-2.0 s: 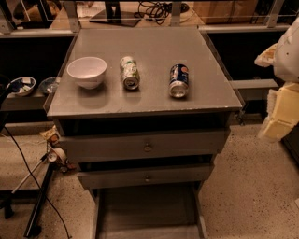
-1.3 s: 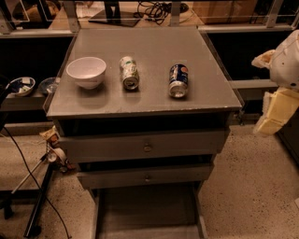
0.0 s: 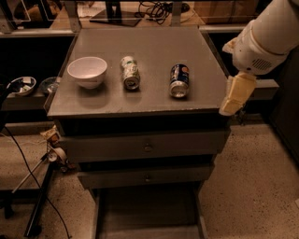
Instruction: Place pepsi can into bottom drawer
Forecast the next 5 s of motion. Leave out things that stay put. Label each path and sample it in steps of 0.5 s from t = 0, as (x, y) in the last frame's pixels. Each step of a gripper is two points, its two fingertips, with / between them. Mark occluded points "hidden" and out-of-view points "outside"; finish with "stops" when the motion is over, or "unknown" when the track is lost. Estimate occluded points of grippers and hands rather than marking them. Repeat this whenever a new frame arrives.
robot gripper with yellow fingers: (225, 112)/(224, 49) (212, 103)/(211, 44) (205, 100)/(204, 42) (201, 96)/(197, 39) (197, 94)/(191, 38) (193, 96)/(184, 43) (191, 97)/(182, 45) (190, 92)/(185, 45) (182, 89)/(176, 45) (181, 92)/(175, 49) (180, 94)/(174, 53)

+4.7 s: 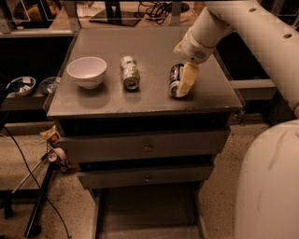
blue pepsi can: (179, 81) (179, 81) (178, 80) (178, 79) (178, 80) (182, 78) (186, 75) (191, 73) (186, 89) (187, 90) (189, 97)
robot gripper with yellow fingers: (181, 93)/(175, 50) (179, 95)/(173, 54) (177, 92)/(172, 58) (176, 90)/(171, 61) (176, 89)/(171, 62) (179, 88)/(174, 61) (184, 86)/(178, 58) (188, 84)/(183, 54) (183, 99)/(180, 67) (184, 102)/(182, 69) (185, 109)/(184, 74)

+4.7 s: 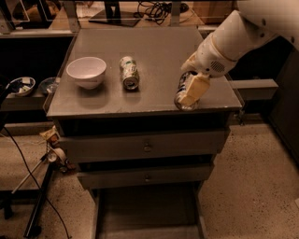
blue pepsi can: (188, 91) (189, 100) (190, 109) (189, 122) (188, 128) (181, 138) (175, 146) (171, 154) (165, 164) (159, 175) (155, 182)
robot gripper with yellow fingers: (185, 103)/(183, 69) (185, 112)/(185, 77) (185, 122)/(188, 84) (183, 134)/(188, 96) (181, 140)/(187, 102) (173, 149)/(182, 112) (168, 157)/(178, 121) (163, 164)/(174, 129) (157, 175)/(170, 140) (151, 185)/(166, 151) (146, 191)/(163, 158)

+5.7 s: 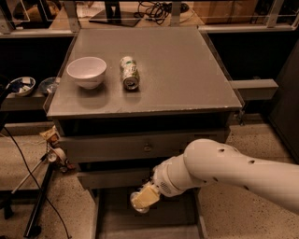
blue pepsi can: (145, 195) (138, 199) (131, 204) (131, 210) (132, 217) (134, 221) (133, 222) (131, 223) (133, 225) (134, 227) (135, 228)
robot gripper with yellow fingers: (137, 203)/(154, 173) (130, 207)/(147, 178) (122, 210)/(140, 183) (123, 216)/(140, 190) (123, 221)/(140, 197) (124, 225)/(141, 202) (123, 226)/(141, 204) (122, 227)/(139, 205) (123, 228)/(140, 207) (125, 230)/(142, 210) (126, 231)/(143, 211)

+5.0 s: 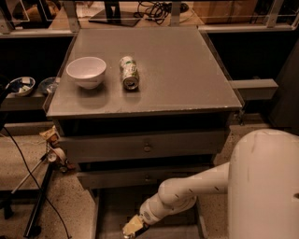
blue pepsi can: (135, 228) (130, 226) (130, 227) (133, 229) (135, 230) (134, 229) (134, 228) (132, 227) (132, 227) (131, 227) (130, 228)
robot gripper with yellow fingers: (126, 231)/(143, 211) (120, 228)/(137, 210) (121, 228)/(137, 211) (124, 230)/(140, 214) (125, 231)/(142, 215) (125, 229)/(141, 215) (124, 228)/(141, 214) (123, 227)/(139, 214) (123, 227)/(139, 215) (122, 226)/(137, 217) (121, 226)/(136, 218)

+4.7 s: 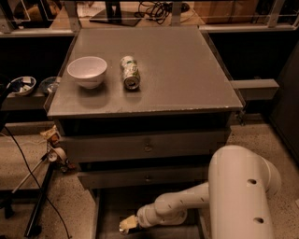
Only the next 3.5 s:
robot gripper with yellow fingers: (121, 225)/(137, 218) (121, 226)/(136, 219) (120, 227)/(135, 220) (120, 227)/(136, 221) (123, 227)/(138, 222) (125, 226)/(141, 223) (125, 226)/(142, 224) (124, 226)/(143, 225)

